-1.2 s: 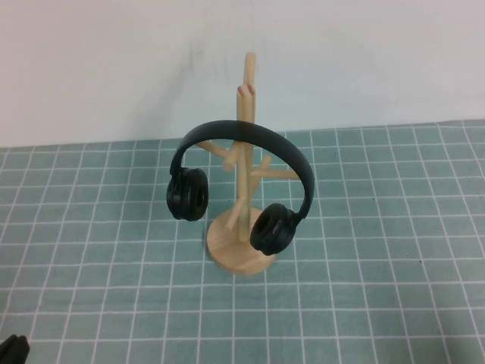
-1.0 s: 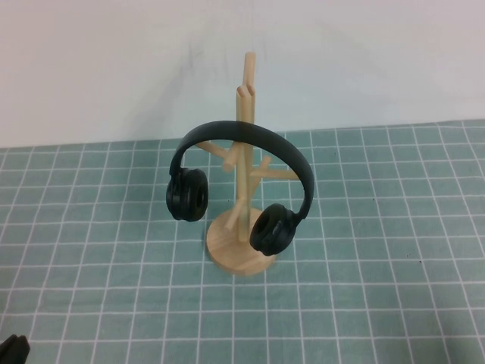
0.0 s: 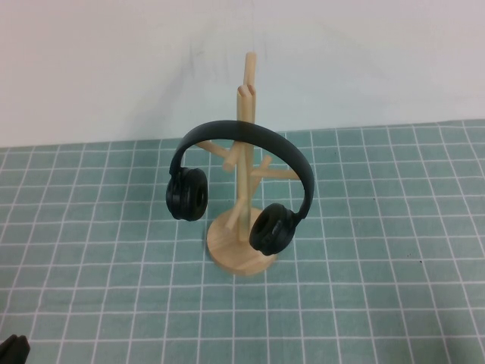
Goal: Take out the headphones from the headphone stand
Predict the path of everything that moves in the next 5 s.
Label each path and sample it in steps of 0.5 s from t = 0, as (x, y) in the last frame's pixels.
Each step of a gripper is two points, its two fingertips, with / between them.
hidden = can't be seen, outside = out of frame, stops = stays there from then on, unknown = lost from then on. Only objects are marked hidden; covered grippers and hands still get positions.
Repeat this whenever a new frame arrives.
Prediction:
black headphones: (240, 187) (240, 187) (240, 187) (240, 187) (240, 187) (240, 187) (240, 187) (240, 187) (240, 187) (239, 189) (235, 200)
robot's right gripper: outside outside outside outside outside (355, 177)/(368, 168) (310, 168)/(324, 149) (306, 152)/(320, 132) (434, 98)/(451, 84) (319, 126)/(339, 105) (286, 174)/(319, 143)

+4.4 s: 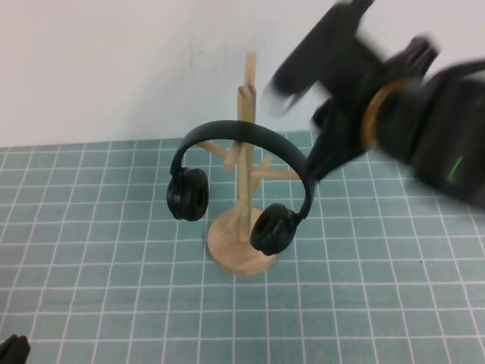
black headphones: (240, 187) (236, 198) (232, 209) (227, 220) (301, 280) (370, 299) (376, 287) stops
robot's right gripper: (325, 112)/(343, 93) (288, 173)/(322, 142) (269, 167)/(290, 140) (270, 153)/(274, 149) (300, 237)/(303, 232) (440, 221)/(444, 218) (412, 238)/(434, 224) outside outside outside outside

